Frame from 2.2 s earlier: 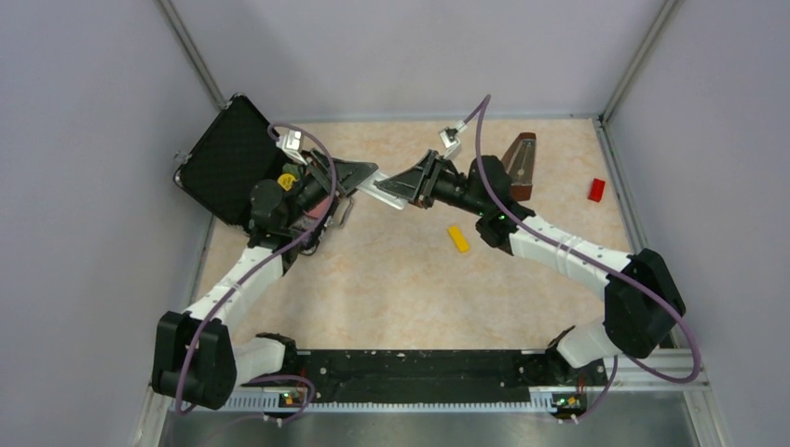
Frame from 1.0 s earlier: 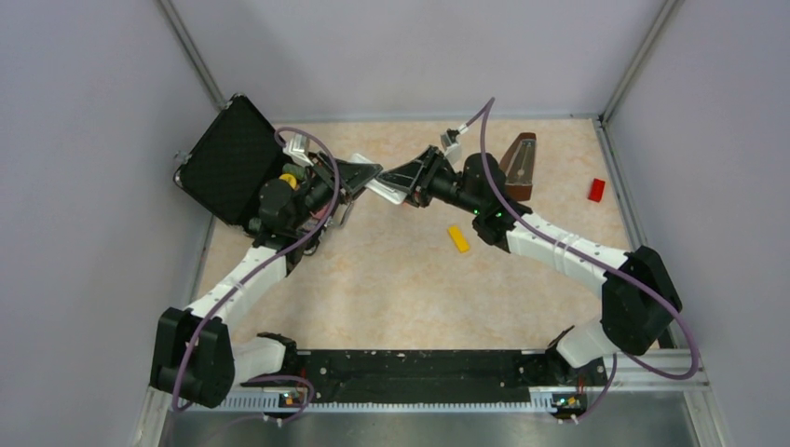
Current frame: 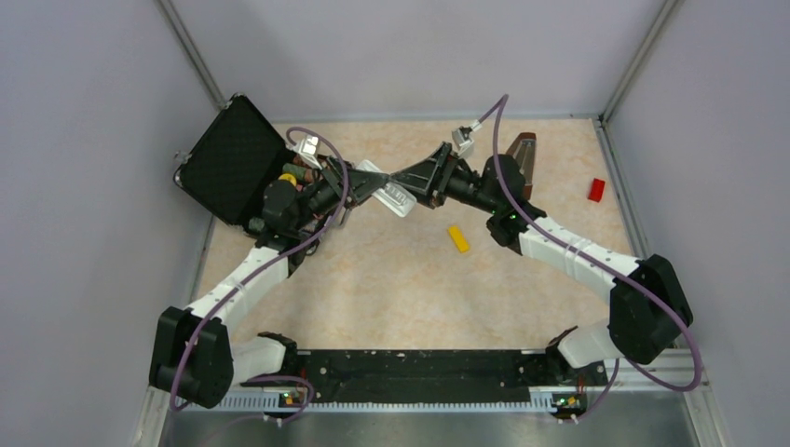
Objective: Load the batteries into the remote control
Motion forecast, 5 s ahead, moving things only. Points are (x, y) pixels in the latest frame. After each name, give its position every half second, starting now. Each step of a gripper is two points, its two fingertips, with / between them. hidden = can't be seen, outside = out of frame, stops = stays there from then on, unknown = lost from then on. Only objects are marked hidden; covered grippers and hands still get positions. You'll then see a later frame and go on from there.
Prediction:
robot's right gripper: (390, 177)/(396, 187) (392, 198)/(397, 200) (394, 200)/(396, 202) (393, 199)/(394, 202) (391, 199)/(393, 203) (390, 195)/(392, 202) (400, 191)/(406, 199) (409, 200)/(416, 203) (410, 196)/(415, 199) (407, 194)/(411, 198) (401, 189)/(405, 194)

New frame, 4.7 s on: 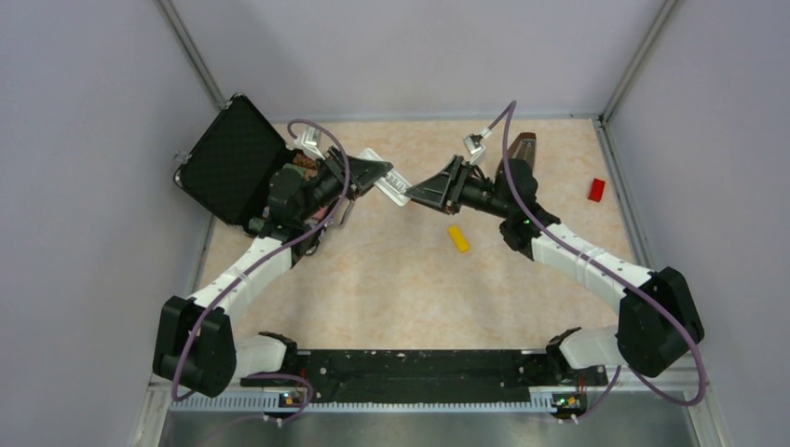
white remote control: (385, 178) (382, 174) (380, 171) (380, 176) (384, 184) (385, 182) (384, 181) (389, 188) (390, 191) (388, 193) (384, 195)
robot's left gripper: (390, 167)/(391, 164) (386, 163)/(387, 160) (385, 159)/(386, 157) (388, 165)/(390, 164) (390, 173)/(393, 173) (393, 174)/(395, 173) (391, 170)/(392, 169) (399, 180)/(400, 180) (399, 181)/(400, 180) (398, 181)/(399, 180) (395, 187)/(397, 185)
robot's right gripper: (405, 192)/(409, 196) (401, 187)/(404, 193) (397, 185)/(398, 190) (393, 198)/(394, 203) (397, 206)/(403, 219) (402, 210)/(406, 216) (406, 203)/(414, 209) (394, 203)/(401, 207) (391, 204)/(395, 205) (390, 204)/(392, 204) (387, 207)/(389, 209)

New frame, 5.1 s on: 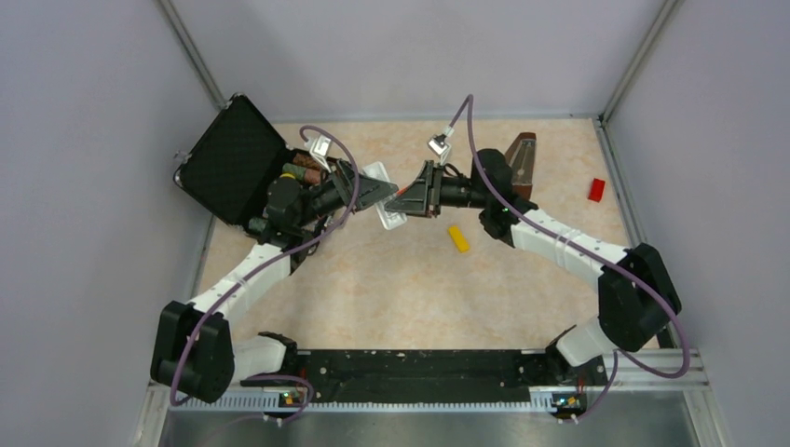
white remote control: (384, 195) (388, 208) (398, 240) (410, 277) (416, 285) (419, 282) (419, 282) (419, 283) (422, 287) (422, 294) (421, 294)
robot's left gripper: (395, 188)/(397, 186) (395, 196)/(400, 190) (351, 212)/(374, 200) (343, 237)/(368, 224) (352, 250)/(377, 239) (354, 254)/(379, 244) (335, 247)/(362, 234) (306, 238)/(331, 218) (305, 241)/(330, 219) (308, 247)/(333, 225) (318, 251)/(344, 233)
robot's right gripper: (386, 206)/(388, 208) (386, 210)/(388, 213) (399, 243)/(403, 245) (417, 286)/(421, 287) (420, 290)/(430, 290) (421, 280)/(439, 277) (406, 280)/(427, 266) (403, 278)/(418, 265) (404, 288)/(414, 276) (399, 285)/(418, 269) (426, 262)/(446, 266)

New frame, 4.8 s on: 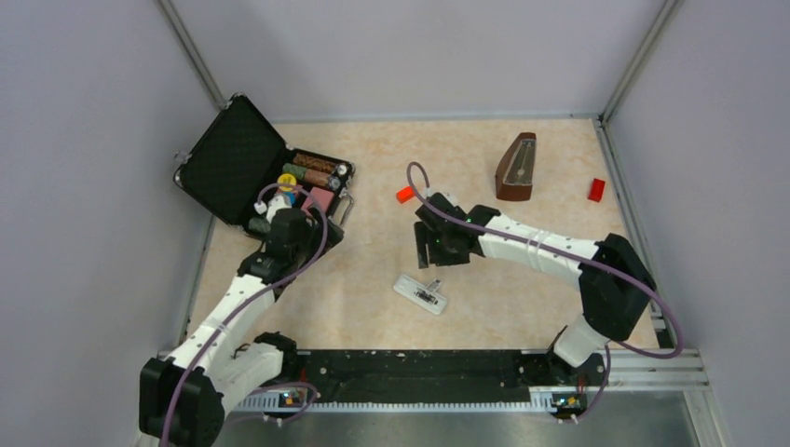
small white battery pack: (434, 286) (434, 286) (434, 286) (434, 286) (433, 285) (430, 283) hidden (405, 260) (399, 256) stops
robot's left gripper: (315, 250)/(340, 231) (319, 249)/(345, 233) (319, 250)/(345, 234) (317, 251)/(343, 235) (317, 252)/(343, 236) (326, 250)/(352, 238) (371, 234)/(382, 230) (385, 250)/(392, 248) (391, 253)/(397, 250) (396, 249)/(396, 249) (396, 245)/(396, 245)
robot's right gripper: (421, 265)/(445, 263) (426, 272)/(439, 279) (429, 274)/(443, 283) (430, 279)/(442, 287) (432, 283)/(441, 289) (419, 261)/(426, 262) (408, 270)/(413, 264) (401, 258)/(404, 251) (394, 256)/(397, 249) (391, 262)/(399, 243) (408, 249)/(423, 248)

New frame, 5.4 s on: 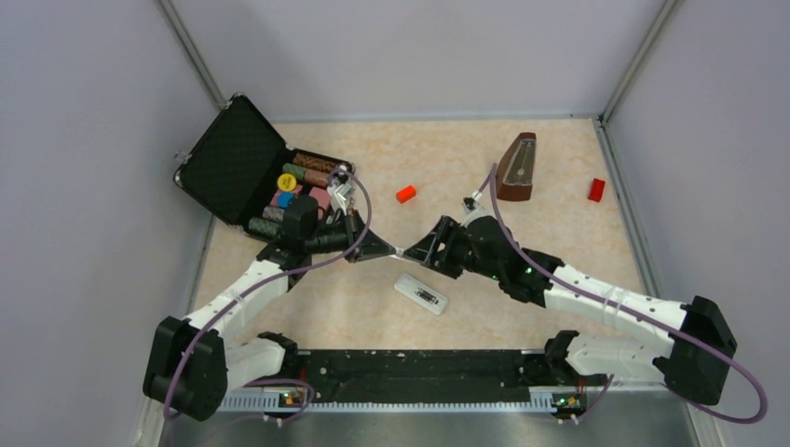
small white battery pack: (400, 254) (400, 256) (409, 264) (430, 284) (427, 292) (425, 291) stops
robot's left gripper: (395, 250)/(395, 250) (395, 252)/(395, 252) (392, 259)/(400, 250) (385, 271)/(399, 261) (381, 282)/(397, 273) (383, 283)/(398, 274) (384, 289)/(398, 279) (384, 289)/(398, 279) (384, 289)/(398, 279) (386, 292)/(400, 282) (391, 295)/(405, 286)
robot's right gripper: (405, 253)/(420, 260) (408, 256)/(410, 258) (413, 262)/(415, 263) (440, 285)/(442, 287) (437, 294)/(438, 295) (432, 290)/(434, 292) (432, 293)/(433, 294) (432, 295)/(433, 296) stops

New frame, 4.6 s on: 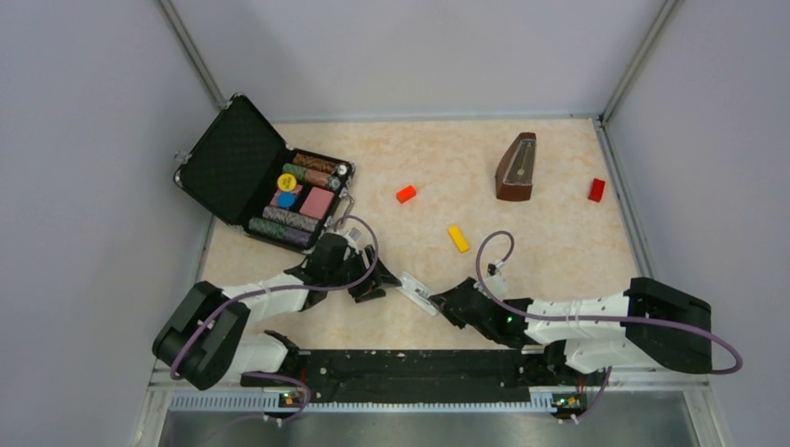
small white battery pack: (422, 291) (421, 294) (421, 294) (422, 295) (399, 312) (394, 316) hidden hidden hidden hidden hidden
robot's left gripper: (386, 293)/(400, 283) (392, 296)/(406, 286) (398, 297)/(412, 287) (398, 295)/(413, 284) (399, 294)/(414, 284) (380, 291)/(397, 281) (340, 289)/(353, 278) (331, 286)/(344, 273) (334, 282)/(346, 269) (334, 280)/(347, 268) (349, 267)/(361, 255)
robot's right gripper: (432, 298)/(433, 299) (430, 299)/(431, 301) (428, 299)/(431, 304) (431, 303)/(438, 312) (432, 301)/(440, 310) (404, 290)/(411, 292) (388, 309)/(399, 299) (395, 319)/(397, 303) (400, 320)/(400, 308) (399, 317)/(399, 311) (408, 293)/(411, 288)

